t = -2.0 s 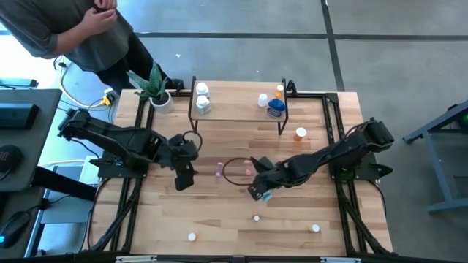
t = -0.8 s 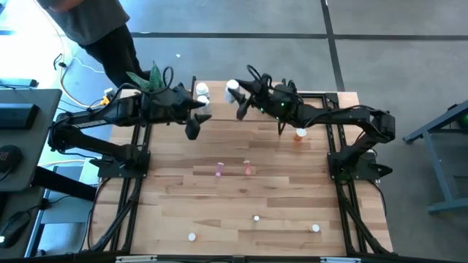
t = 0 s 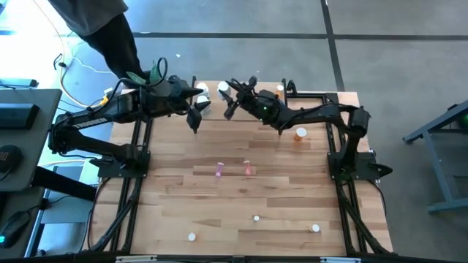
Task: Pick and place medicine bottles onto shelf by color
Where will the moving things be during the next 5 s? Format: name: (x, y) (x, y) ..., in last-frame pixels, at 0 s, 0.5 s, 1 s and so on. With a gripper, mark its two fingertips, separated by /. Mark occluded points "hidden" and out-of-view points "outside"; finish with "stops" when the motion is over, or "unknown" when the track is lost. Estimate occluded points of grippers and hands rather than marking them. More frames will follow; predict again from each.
robot's left gripper: (203, 91)/(210, 101) (203, 91)/(210, 101) (203, 92)/(210, 102) (201, 96)/(207, 106) (200, 112)/(206, 123) (197, 146)/(200, 158) (192, 177)/(192, 191) (192, 205)/(189, 218) (190, 219)/(187, 233) (192, 228)/(188, 241) (195, 232)/(190, 245)
robot's right gripper: (220, 89)/(225, 83) (216, 94)/(221, 88) (217, 98)/(222, 91) (218, 99)/(225, 91) (220, 99)/(227, 90) (222, 102)/(229, 92) (228, 110)/(235, 101) (229, 124)/(235, 114) (230, 127)/(237, 119) (231, 130)/(238, 121) (232, 131)/(239, 122)

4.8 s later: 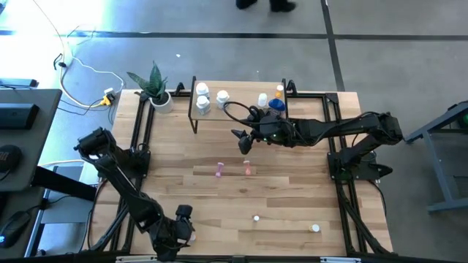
small orange pill bottle: (192, 237) (192, 237) (192, 237) hidden hidden hidden hidden (207, 69) hidden hidden hidden
robot's left gripper: (194, 231)/(190, 245) (196, 230)/(192, 243) (196, 232)/(193, 241) (197, 232)/(195, 238) (209, 214)/(208, 221) (223, 169)/(223, 175) (218, 98)/(220, 104) (205, 55)/(209, 59) (214, 67)/(218, 70) (216, 67)/(220, 70) (220, 76)/(224, 79)
robot's right gripper: (232, 131)/(239, 122) (232, 133)/(239, 124) (232, 134)/(239, 125) (232, 134)/(239, 125) (237, 122)/(245, 114) (246, 109)/(255, 101) (251, 101)/(260, 95) (255, 97)/(264, 90) stops

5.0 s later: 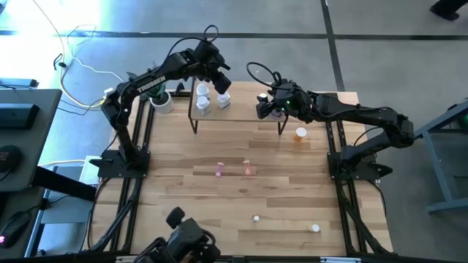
robot's left gripper: (220, 76)/(224, 79) (223, 81)/(226, 84) (221, 83)/(224, 86) (220, 83)/(223, 87) (219, 83)/(224, 88) (219, 82)/(225, 88) (219, 79)/(225, 85) (213, 71)/(219, 77) (207, 72)/(213, 79) (206, 87)/(211, 95) (202, 115)/(204, 125)
robot's right gripper: (257, 97)/(267, 91) (257, 97)/(267, 91) (257, 97)/(267, 92) (257, 97)/(267, 92) (257, 97)/(267, 92) (257, 97)/(267, 92) (259, 96)/(268, 91) (269, 94)/(279, 89) (287, 94)/(297, 87) (315, 90)/(330, 83) (316, 108)/(330, 101)

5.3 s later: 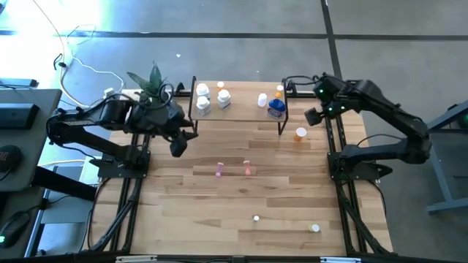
large orange pill bottle: (300, 134) (300, 134) (300, 134) (300, 134) (300, 134) (303, 136) (305, 124) (307, 108) hidden hidden (268, 72)
robot's left gripper: (194, 126)/(198, 135) (191, 129)/(194, 138) (191, 129)/(194, 138) (191, 129)/(194, 138) (191, 129)/(194, 138) (191, 129)/(194, 138) (191, 129)/(194, 138) (190, 123)/(195, 132) (188, 107)/(195, 114) (188, 103)/(194, 110) (188, 103)/(194, 110)
robot's right gripper: (311, 118)/(324, 113) (301, 125)/(315, 124) (297, 126)/(310, 130) (297, 127)/(309, 132) (296, 129)/(308, 134) (300, 132)/(308, 135) (305, 133)/(313, 135) (303, 109)/(312, 110) (305, 74)/(314, 75) (290, 58)/(299, 57) (268, 66)/(276, 65)

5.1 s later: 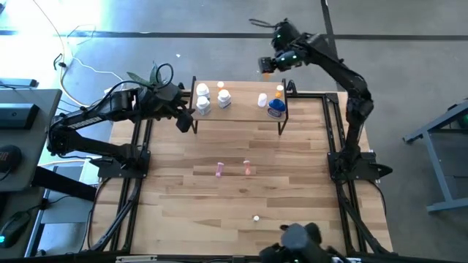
large orange pill bottle: (268, 72) (265, 86) (269, 87) (269, 88) (268, 88) (268, 88) (268, 88) hidden hidden hidden hidden
robot's left gripper: (188, 103)/(194, 110) (188, 103)/(194, 110) (188, 103)/(194, 110) (188, 103)/(194, 110) (188, 103)/(194, 110) (190, 107)/(196, 114) (191, 124)/(198, 129) (195, 145)/(202, 149) (202, 163)/(209, 167) (212, 171)/(219, 176) (213, 170)/(220, 175)
robot's right gripper: (264, 70)/(272, 69) (261, 83)/(269, 81) (265, 85)/(273, 83) (263, 87)/(271, 85) (261, 85)/(271, 83) (261, 82)/(270, 78) (262, 79)/(271, 74) (258, 88)/(267, 83) (253, 108)/(261, 101) (255, 115)/(263, 106) (254, 115)/(263, 107)

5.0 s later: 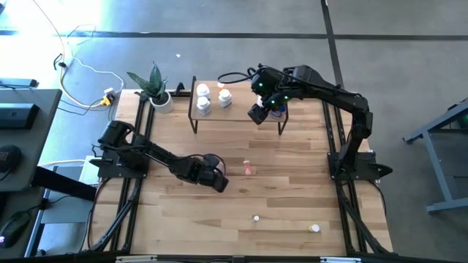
small purple bottle: (219, 169) (219, 169) (222, 172) (231, 153) (240, 135) (242, 119) (241, 105) (238, 100) (238, 101) (239, 99) (242, 94)
robot's left gripper: (213, 170)/(220, 175) (213, 170)/(216, 174) (216, 174)/(219, 177) (229, 160)/(231, 164) (238, 137)/(240, 141) (241, 117)/(243, 121) (240, 108)/(243, 112) (239, 102)/(241, 106) (239, 102)/(241, 106) (238, 102)/(241, 106) (233, 101)/(239, 109)
robot's right gripper: (254, 115)/(263, 107) (254, 115)/(263, 107) (253, 121)/(260, 113) (244, 126)/(249, 118) (237, 117)/(241, 109) (241, 110)/(244, 102) (239, 103)/(243, 95) (239, 99)/(243, 94) (240, 98)/(242, 95) (240, 98)/(242, 95) (245, 89)/(248, 86)

